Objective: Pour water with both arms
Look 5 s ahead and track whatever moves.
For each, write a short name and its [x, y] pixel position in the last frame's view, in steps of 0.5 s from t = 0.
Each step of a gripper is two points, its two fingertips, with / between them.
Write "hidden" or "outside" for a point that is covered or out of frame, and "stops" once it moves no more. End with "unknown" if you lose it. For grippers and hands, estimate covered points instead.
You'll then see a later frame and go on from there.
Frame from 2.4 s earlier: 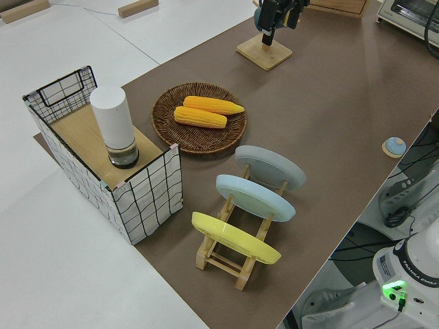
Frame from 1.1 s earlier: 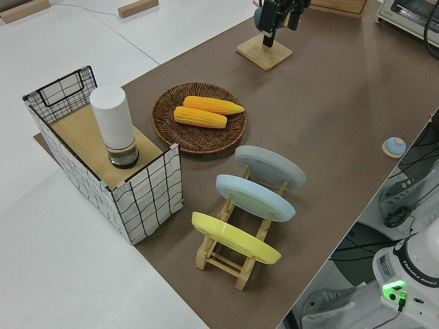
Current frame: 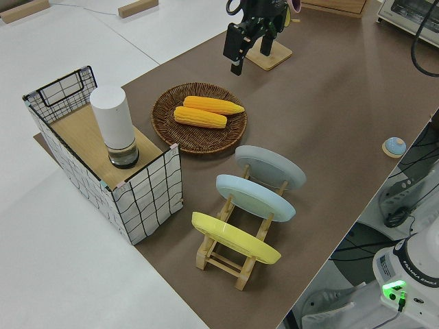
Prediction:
white bottle with clear base: [115, 125] [115, 125] [115, 125] [115, 125] [115, 125] [115, 125] [115, 125] [115, 125] [115, 125] [114, 123] [106, 113]
left gripper: [236, 73]/[265, 54] [184, 107]/[217, 85] [132, 140]/[170, 115] [91, 166]/[132, 138] [93, 160]/[132, 134] [93, 156]/[132, 130] [94, 152]/[132, 126] [94, 148]/[132, 122] [97, 150]/[129, 127] [98, 149]/[125, 128] [93, 139]/[120, 118]

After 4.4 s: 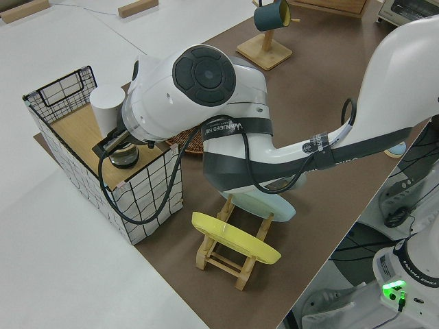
white bottle with clear base: [115, 125] [108, 115] [112, 94] [133, 59] [164, 35] [202, 35] [242, 50] [262, 56] [273, 61] [289, 66] [315, 73]
pink mug: hidden hidden hidden [352, 21] [349, 37] [337, 67] [317, 94] [311, 99] stops
left gripper: [99, 151]/[126, 130] [94, 141]/[121, 120] [100, 121]/[127, 101] [125, 86]/[151, 66] [156, 59]/[180, 41] [195, 57]/[216, 40] [236, 73]/[253, 55] [256, 78]/[272, 61] [268, 82]/[283, 65] [284, 86]/[299, 70] [310, 92]/[324, 76]
right gripper: outside outside outside [359, 18]/[364, 20] [357, 33]/[363, 36] [345, 61]/[351, 64] [324, 88]/[331, 91] [318, 93]/[329, 93] [316, 86]/[332, 84] [316, 77]/[335, 75] outside

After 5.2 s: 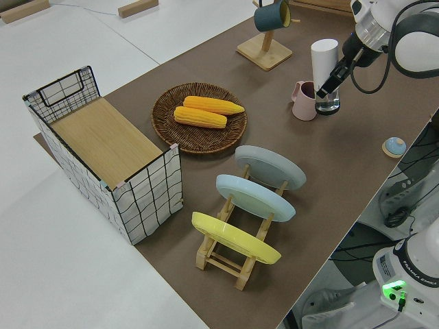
white bottle with clear base: [326, 76] [346, 89] [346, 94] [343, 97] [341, 101] [340, 103] [341, 99] [340, 97] [340, 95] [338, 94] [328, 95]
left gripper: [320, 95]/[334, 79] [339, 106]/[353, 90] [340, 111]/[354, 94] [339, 113]/[352, 96] [338, 116]/[352, 98] [337, 118]/[351, 101] [338, 114]/[352, 97] [338, 112]/[352, 95] [338, 110]/[351, 93] [336, 109]/[349, 92] [326, 111]/[340, 94]

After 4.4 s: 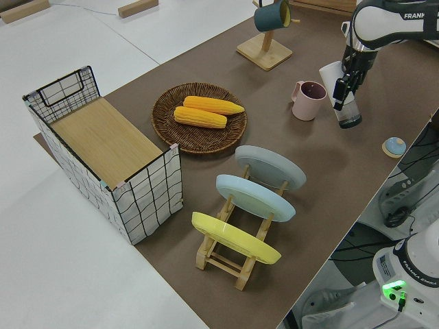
white bottle with clear base: [340, 94] [330, 95] [321, 95] [294, 90] [236, 73] [196, 52] [156, 32] [134, 53] [115, 82] [97, 108] [97, 110]
left gripper: [338, 109]/[351, 92] [328, 111]/[342, 93] [319, 112]/[333, 95] [292, 109]/[307, 91] [235, 93]/[253, 75] [191, 73]/[212, 55] [147, 53]/[172, 35] [123, 77]/[149, 58] [103, 107]/[130, 87] [84, 136]/[111, 115] [83, 137]/[112, 115]

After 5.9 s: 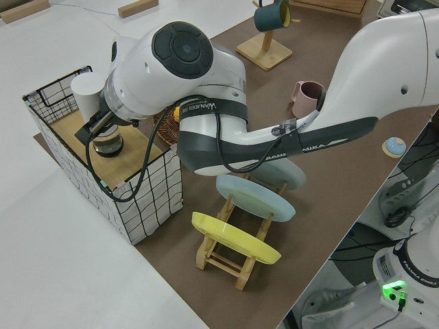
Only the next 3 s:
left gripper: [80, 139]/[112, 114] [80, 143]/[119, 117] [112, 130]/[150, 104] [160, 108]/[193, 84] [199, 86]/[229, 64] [231, 64]/[260, 45] [258, 45]/[286, 28]

